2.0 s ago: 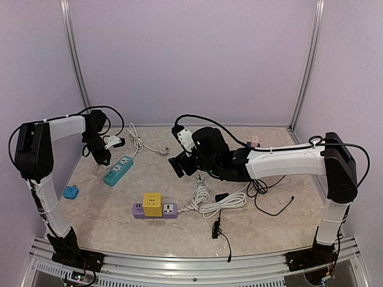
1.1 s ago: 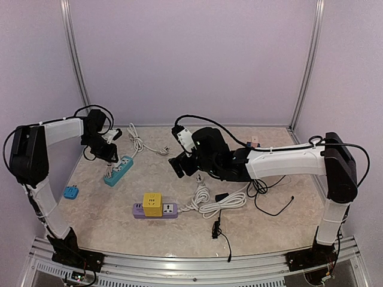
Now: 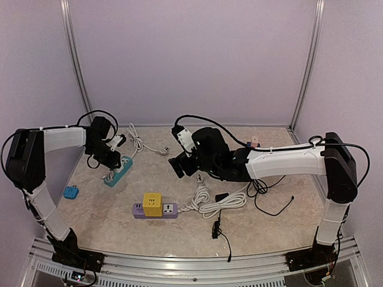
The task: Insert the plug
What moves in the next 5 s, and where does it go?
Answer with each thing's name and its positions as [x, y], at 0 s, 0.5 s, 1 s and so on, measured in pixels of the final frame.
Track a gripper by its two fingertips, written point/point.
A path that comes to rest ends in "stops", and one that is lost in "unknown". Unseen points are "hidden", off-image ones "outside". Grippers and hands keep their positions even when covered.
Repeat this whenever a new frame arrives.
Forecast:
blue plug adapter: [71, 192] [71, 192] [71, 192] [71, 192] [71, 192] [71, 192] [73, 190] [76, 186] [78, 181] stops
robot's left gripper: [114, 165]/[119, 167] [111, 167]/[121, 172] [101, 134]/[117, 145] [54, 178]/[69, 189] [57, 176]/[64, 194] [59, 189]/[76, 197] [62, 195]/[76, 199] [67, 196]/[75, 198] [59, 178]/[74, 183] [68, 177]/[80, 181] [71, 179]/[83, 184]
robot's right gripper: [170, 161]/[191, 145] [173, 163]/[193, 147] [174, 159]/[195, 144] [165, 157]/[186, 139] [143, 155]/[165, 134] [135, 160]/[156, 137] [136, 162]/[156, 139] [136, 163]/[156, 139] [137, 165]/[156, 141] stops

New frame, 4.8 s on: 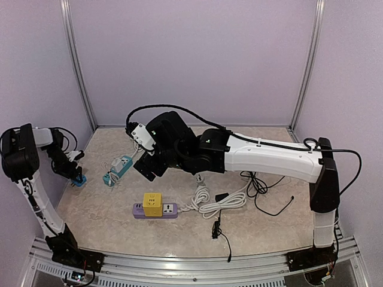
blue plug adapter: [78, 180] [80, 181] [80, 181] [81, 180] [81, 179] [81, 179] [80, 174] [107, 145] [139, 151] [155, 162] [156, 166]
robot's left gripper: [70, 177]/[81, 182] [71, 181]/[83, 186] [74, 180]/[86, 187] [77, 177]/[85, 188] [78, 173]/[83, 187] [79, 176]/[83, 185] [79, 174]/[83, 182] [99, 133]/[99, 146] [145, 143]/[136, 163] [159, 155]/[150, 173] [161, 157]/[152, 175]
robot's right gripper: [137, 165]/[156, 141] [138, 165]/[156, 141] [137, 167]/[156, 142] [135, 167]/[153, 142] [134, 166]/[152, 142] [135, 167]/[152, 142] [135, 162]/[155, 140] [144, 135]/[165, 118] [162, 174]/[156, 133] [169, 180]/[154, 152] [162, 175]/[152, 160]

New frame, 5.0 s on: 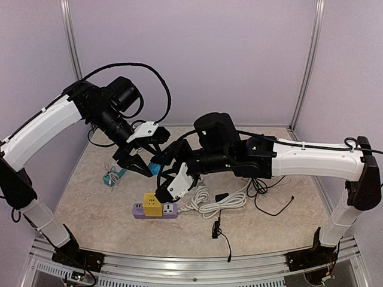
blue plug adapter: [156, 166] [153, 166] [157, 149] [156, 161] [156, 174] [155, 181] [151, 157] [146, 148] [142, 142] [141, 148] [144, 164]
robot's left gripper: [161, 157]/[152, 175] [161, 156]/[148, 181] [116, 127]/[114, 161] [142, 165]/[141, 188] [148, 172]/[149, 187] [147, 178]/[147, 180] [142, 155]/[142, 158] [135, 147]/[135, 150] [129, 140]/[129, 143] [128, 140]/[128, 142] [129, 148]/[135, 171]
robot's right gripper: [162, 174]/[152, 161] [156, 165]/[154, 162] [159, 154]/[160, 149] [166, 180]/[167, 177] [156, 179]/[157, 176] [155, 184]/[156, 181] [156, 177]/[167, 151] [152, 151]/[161, 134] [150, 144]/[151, 140] [145, 139]/[146, 135] [149, 158]/[151, 154]

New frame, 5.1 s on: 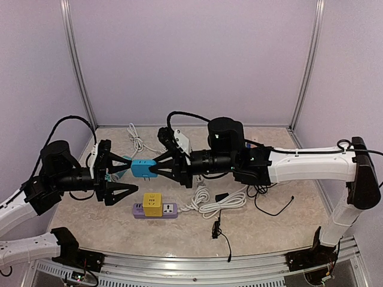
blue plug adapter: [144, 169] [151, 181] [167, 174] [185, 176] [196, 175] [199, 176] [184, 185] [168, 190] [167, 193] stops
purple power strip: [155, 211] [155, 211] [155, 211] [156, 211] [162, 214] [171, 215] stops
yellow cube socket: [153, 204] [153, 204] [153, 204] [153, 205] [159, 209] [170, 209] stops
coiled white cable bundle: [223, 205] [223, 205] [223, 205] [223, 205] [228, 206] [238, 209] stops
black power adapter: [222, 197] [222, 197] [222, 197] [222, 197] [227, 198] [238, 201] stops
robot's left gripper: [133, 163]/[137, 187] [143, 192]/[144, 207] [148, 182]/[150, 209] [150, 192]/[147, 215] [160, 203]/[159, 217] [171, 188]/[172, 213] [160, 187]/[162, 206] [160, 187]/[163, 198] [162, 192]/[163, 195] [162, 189]/[162, 192] [163, 193]/[163, 197]
robot's right gripper: [150, 169]/[151, 165] [153, 191]/[153, 187] [173, 175]/[174, 171] [193, 177]/[194, 174] [202, 177]/[204, 173] [205, 177]/[207, 173] [179, 185]/[179, 182] [173, 191]/[174, 188] [173, 194]/[173, 190] [172, 190]/[173, 187] [173, 194]/[173, 191]

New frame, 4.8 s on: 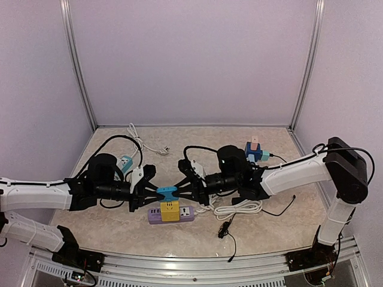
blue plug adapter: [167, 194] [168, 196] [168, 197] [169, 198] stops
robot's left gripper: [162, 192]/[163, 196] [163, 194]/[163, 198] [164, 195]/[165, 199] [165, 197]/[165, 201] [165, 202]/[165, 205] [166, 201]/[166, 205] [160, 198]/[162, 225] [128, 156]/[139, 178] [100, 144]/[116, 158] [103, 167]/[119, 178] [113, 171]/[121, 177]
robot's right gripper: [173, 194]/[173, 190] [173, 196]/[173, 193] [174, 197]/[174, 194] [175, 199]/[175, 195] [175, 204]/[175, 200] [176, 204]/[176, 200] [177, 214]/[180, 190] [194, 162]/[211, 147] [211, 154]/[233, 146] [213, 157]/[235, 150] [212, 160]/[234, 153]

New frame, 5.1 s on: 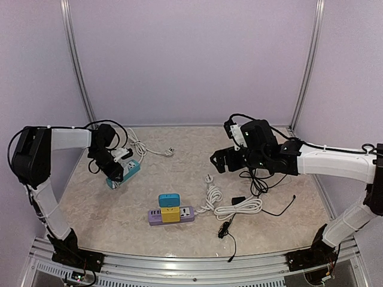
white charger with thin cable: [122, 171] [126, 189] stops
teal power strip: [123, 174] [129, 192] stops
coiled white cable bundle: [238, 209] [238, 209] [238, 209] [239, 210] [240, 213] [241, 216] [242, 219] stops
black power adapter: [238, 201] [238, 201] [238, 201] [238, 202] [237, 204] [226, 207] [217, 209] stops
robot's left gripper: [115, 174]/[122, 181] [119, 189]/[120, 201] [113, 165]/[116, 183] [103, 153]/[111, 173] [102, 158]/[111, 177] stops
robot's right gripper: [211, 159]/[233, 152] [209, 162]/[230, 156] [228, 166]/[250, 162] [230, 182]/[242, 172] [241, 212]/[244, 196] [240, 215]/[242, 200] [227, 206]/[229, 196] [216, 191]/[227, 181] [204, 209]/[221, 204] [211, 214]/[225, 210] [214, 206]/[230, 203]

